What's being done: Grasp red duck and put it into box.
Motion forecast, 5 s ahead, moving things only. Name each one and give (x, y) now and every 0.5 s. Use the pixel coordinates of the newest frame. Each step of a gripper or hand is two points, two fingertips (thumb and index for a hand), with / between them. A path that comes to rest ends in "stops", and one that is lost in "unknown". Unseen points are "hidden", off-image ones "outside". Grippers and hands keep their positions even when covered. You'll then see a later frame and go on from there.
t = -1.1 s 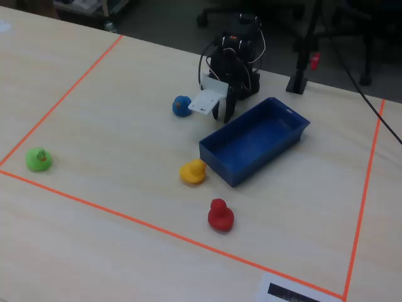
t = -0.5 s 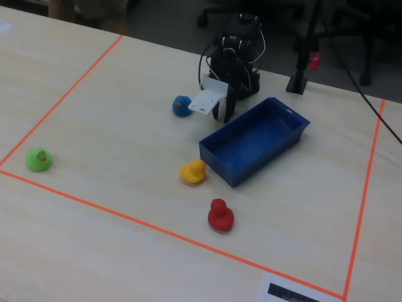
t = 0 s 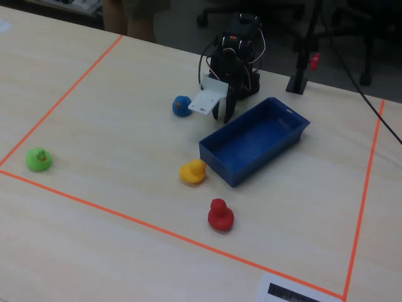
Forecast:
red rubber duck: (220, 216) (220, 216) (220, 216) (220, 216) (220, 216) (220, 216) (220, 216) (217, 209) (207, 191) (227, 163) (247, 135)
gripper: (218, 121)/(223, 123) (218, 121)/(223, 123) (217, 121)/(217, 121) (200, 102)/(221, 108) (222, 148)/(256, 157) (208, 193)/(242, 204) (200, 202)/(232, 214) (204, 211)/(226, 220) (203, 193)/(208, 194) (215, 118)/(219, 120) (247, 119)/(250, 121)

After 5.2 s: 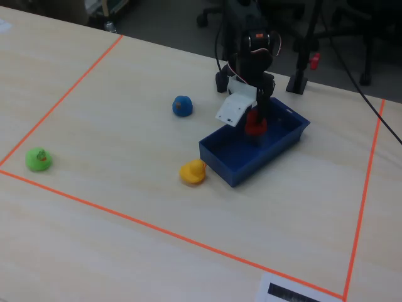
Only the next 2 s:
human hand: outside outside outside (48, 3)/(44, 10) (37, 11)/(32, 27)
gripper: (251, 121)/(255, 123) (235, 116)/(239, 117) (184, 122)/(184, 122) (196, 126)/(196, 126) (211, 120)/(211, 120)

